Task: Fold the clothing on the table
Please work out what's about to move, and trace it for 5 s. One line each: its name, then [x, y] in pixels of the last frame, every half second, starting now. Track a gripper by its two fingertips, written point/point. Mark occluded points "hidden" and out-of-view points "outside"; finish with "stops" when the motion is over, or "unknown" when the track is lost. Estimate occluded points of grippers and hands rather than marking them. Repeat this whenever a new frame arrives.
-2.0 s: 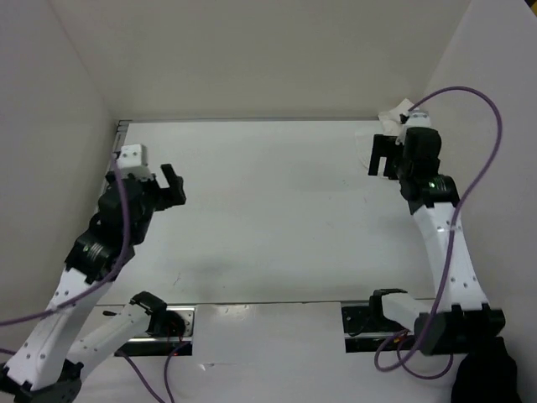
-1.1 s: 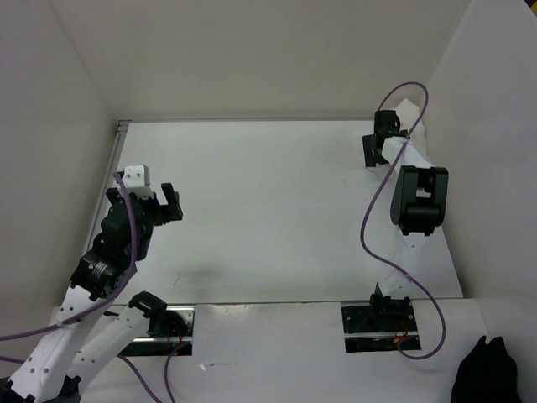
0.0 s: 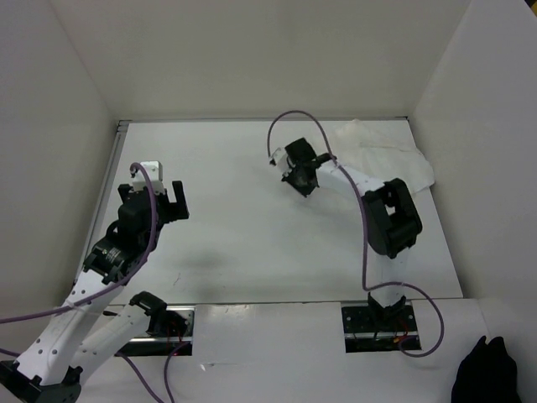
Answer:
white pleated skirt: [373, 161] [354, 186] stops
robot's left gripper: [149, 196]/[182, 194] [149, 196]/[181, 194] [150, 197]/[182, 195] [150, 197]/[183, 195] [150, 197]/[183, 195] [150, 197]/[182, 195] [150, 197]/[182, 195] [153, 198]/[185, 196] [167, 196]/[198, 197] [260, 177]/[276, 170] [285, 155]/[298, 145]
robot's right gripper: [307, 190]/[307, 190] [375, 179]/[402, 167] [314, 166]/[334, 152] [329, 158]/[350, 144] [355, 153]/[377, 140] [342, 154]/[361, 142] [339, 162]/[355, 151] [346, 149]/[355, 144] [353, 149]/[353, 149] [349, 145]/[349, 145] [345, 145]/[345, 145]

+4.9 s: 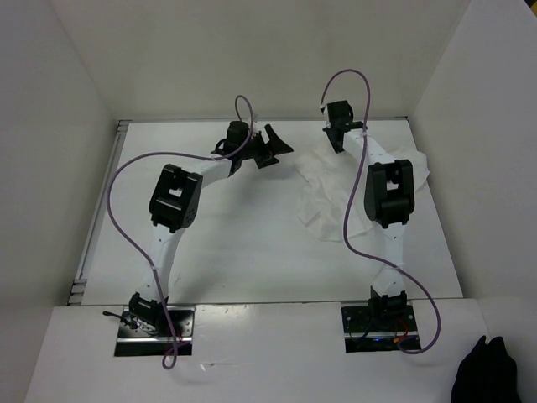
white pleated skirt: [353, 185] [351, 185] [351, 184] [350, 184] [345, 182] [310, 174] [283, 163] [272, 147] [274, 199] stops
robot's left gripper: [279, 161]/[292, 151] [295, 158]/[310, 149] [284, 167]/[301, 158] [297, 172]/[302, 170] [289, 162]/[289, 162] [256, 119]/[256, 119] [229, 122]/[229, 122] [209, 97]/[209, 97] [204, 218]/[218, 220] [224, 232]/[235, 228] [231, 249]/[241, 240]
robot's right gripper: [346, 147]/[346, 147] [344, 142]/[344, 142] [346, 142]/[346, 142] [346, 142]/[346, 142] [347, 131]/[347, 131] [349, 122]/[349, 122] [327, 130]/[327, 130] [344, 98]/[344, 98] [349, 214]/[375, 200] [346, 197]/[371, 184] [331, 219]/[354, 216]

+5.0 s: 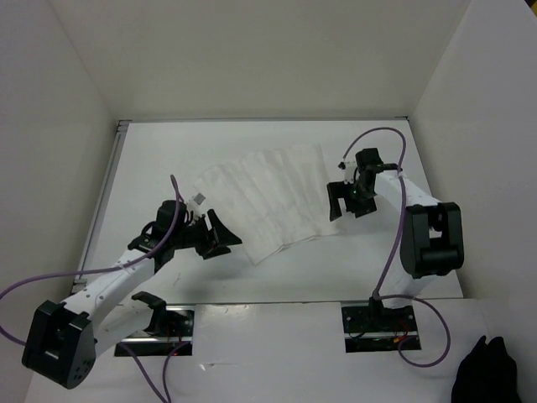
white pleated skirt: [274, 199] [274, 199] [276, 197] [267, 193] [262, 190] [260, 189] [260, 189] [262, 191] [275, 213] [286, 229] [290, 204]
robot's left gripper: [231, 249]/[241, 240] [235, 253]/[248, 243] [249, 251]/[258, 244] [244, 240]/[244, 240] [223, 234]/[234, 227] [222, 245]/[234, 237] [230, 247]/[239, 241] [229, 242]/[229, 242] [224, 230]/[224, 230] [226, 237]/[226, 237] [237, 182]/[237, 182]
robot's right gripper: [331, 219]/[354, 216] [339, 217]/[363, 214] [345, 218]/[369, 213] [344, 217]/[365, 213] [314, 225]/[330, 224] [308, 229]/[324, 230] [310, 230]/[318, 230] [316, 222]/[316, 222] [337, 207]/[337, 207] [352, 229]/[352, 229] [330, 179]/[331, 178]

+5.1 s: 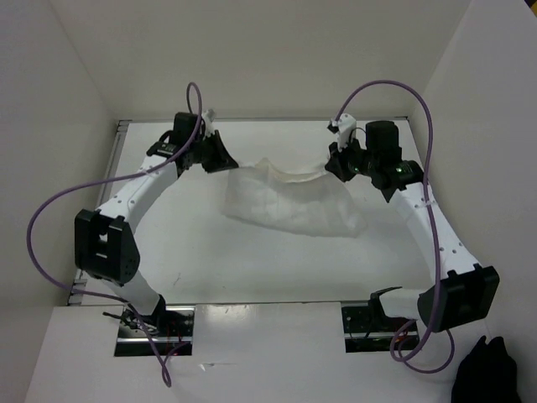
white pleated skirt: [291, 199] [280, 170] [282, 180] [288, 201] [289, 196] [284, 195] [288, 186] [290, 184] stops
robot's left gripper: [238, 165]/[238, 165] [221, 146]/[221, 146] [234, 218]/[234, 218] [239, 210]/[239, 210] [241, 181]/[241, 181] [244, 159]/[244, 159] [252, 188]/[255, 186] [275, 226]/[286, 219] [276, 233]/[288, 227] [269, 231]/[281, 227] [255, 213]/[255, 213]
robot's right gripper: [326, 165]/[327, 165] [332, 170]/[333, 170] [344, 218]/[344, 217] [343, 229]/[344, 228] [338, 215]/[339, 215] [338, 193]/[339, 192] [328, 170]/[329, 170] [328, 172]/[328, 172] [329, 171]/[329, 171] [328, 171]/[328, 171] [330, 186]/[330, 185]

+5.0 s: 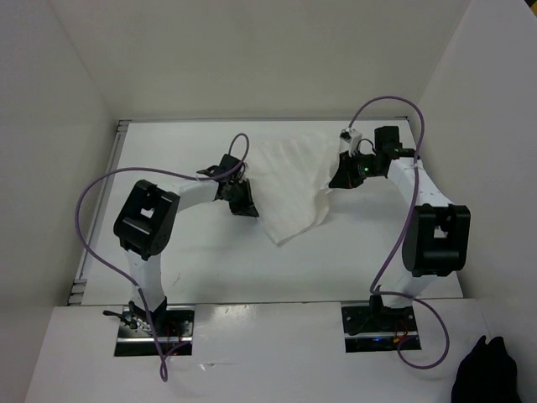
white pleated skirt: [288, 181] [283, 181] [282, 181] [288, 192] [294, 204] [296, 205] [298, 205] [302, 196] [300, 201] [297, 202] [294, 191]
robot's left gripper: [257, 215]/[257, 215] [246, 222]/[256, 218] [251, 235]/[259, 232] [252, 225]/[252, 225] [246, 233]/[246, 233] [246, 213]/[246, 213] [247, 193]/[247, 193] [245, 197]/[245, 197] [249, 205]/[249, 205] [256, 205]/[256, 205] [236, 160]/[247, 154]
robot's right gripper: [330, 185]/[330, 184] [331, 195]/[331, 195] [327, 194]/[328, 193] [340, 202]/[340, 201] [355, 216]/[355, 215] [339, 209]/[339, 208] [340, 209]/[340, 209] [360, 199]/[361, 198] [360, 220]/[360, 219] [356, 226]/[357, 225] [344, 169]/[354, 171]

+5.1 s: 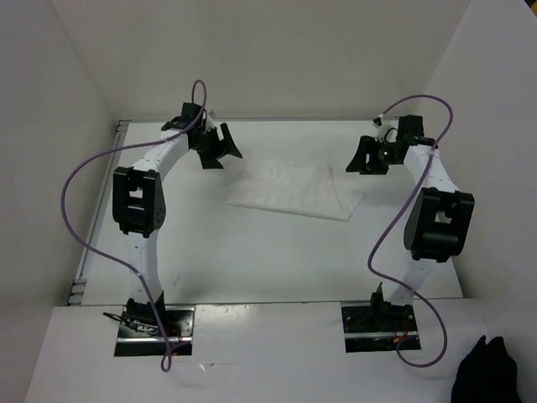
robot's left gripper: [225, 166]/[242, 156] [224, 141]/[238, 139] [226, 163]/[240, 161] [231, 167]/[245, 167] [232, 166]/[245, 165] [230, 166]/[240, 165] [229, 168]/[230, 168] [229, 153]/[229, 153] [242, 170]/[242, 170] [241, 171]/[241, 171] [235, 163]/[235, 163]
robot's right gripper: [346, 170]/[359, 172] [338, 163]/[350, 160] [329, 170]/[340, 168] [327, 174]/[336, 173] [319, 171]/[326, 169] [322, 171]/[322, 171] [321, 164]/[321, 164] [320, 165]/[320, 165] [321, 167]/[321, 167] stops

